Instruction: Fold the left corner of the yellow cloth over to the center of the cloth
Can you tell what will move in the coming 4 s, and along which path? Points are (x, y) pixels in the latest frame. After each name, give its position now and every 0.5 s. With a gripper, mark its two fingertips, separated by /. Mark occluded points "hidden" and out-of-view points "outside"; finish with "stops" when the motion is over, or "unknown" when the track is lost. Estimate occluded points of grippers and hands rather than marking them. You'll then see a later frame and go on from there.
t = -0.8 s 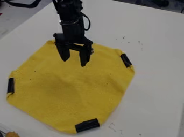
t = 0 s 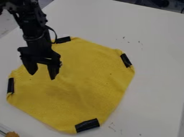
yellow cloth with black tape: (71, 83) (71, 83) (71, 83) (68, 83) (68, 83) (72, 83) (77, 82) (80, 81) (81, 80)
black robot gripper: (32, 75)/(52, 80) (6, 86)/(27, 89) (2, 89)/(17, 91) (1, 90)/(11, 92) (9, 84)/(13, 86) (23, 71)/(28, 73) (48, 64)/(52, 65) (69, 66)/(73, 68) (77, 64)/(85, 66)

